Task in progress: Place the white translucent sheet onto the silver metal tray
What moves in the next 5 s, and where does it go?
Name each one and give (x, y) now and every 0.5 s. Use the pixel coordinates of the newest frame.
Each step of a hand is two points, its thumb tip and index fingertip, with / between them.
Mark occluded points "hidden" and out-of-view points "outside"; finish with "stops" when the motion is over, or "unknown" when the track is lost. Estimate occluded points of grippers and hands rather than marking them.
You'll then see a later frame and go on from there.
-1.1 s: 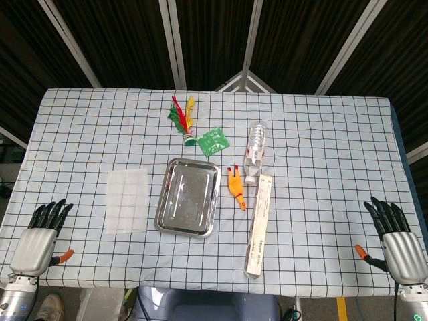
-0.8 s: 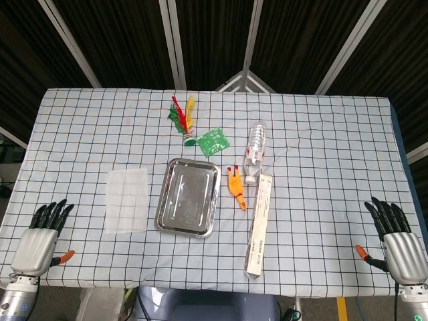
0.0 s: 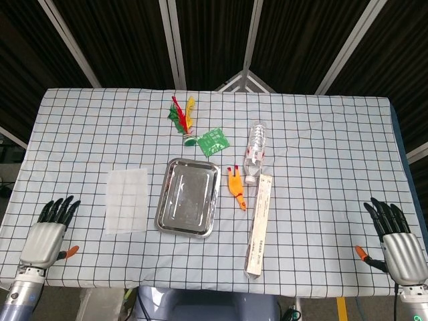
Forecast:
white translucent sheet: (127, 201) (127, 201) (127, 201) (128, 200) (128, 200) (128, 199) (128, 198) (128, 196) (124, 193) (141, 184) (181, 195)
left robot hand: (78, 247)/(80, 201) (87, 235)/(96, 208) (103, 232)/(113, 211) (107, 232)/(117, 210) (109, 230)/(119, 210) (112, 229)/(121, 211) (115, 227)/(121, 215) (118, 225)/(120, 221) (112, 221)/(113, 217) (133, 195)/(134, 191) (167, 194)/(170, 189)

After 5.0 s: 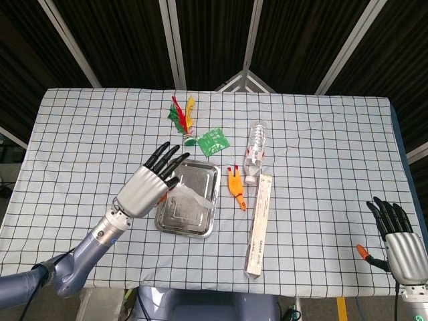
white translucent sheet: (181, 195) (174, 201) (177, 199) (181, 198) (182, 198) (182, 197) (182, 197) (182, 197) (182, 197) (188, 197) (189, 198)
left robot hand: (167, 194)/(170, 189) (159, 211)/(164, 208) (165, 214)/(171, 211) (166, 215)/(174, 210) (165, 216)/(174, 210) (155, 220)/(180, 198) (153, 218)/(174, 198) (166, 218)/(185, 199) (172, 221)/(191, 202) (177, 224)/(195, 203) (177, 224)/(196, 203)

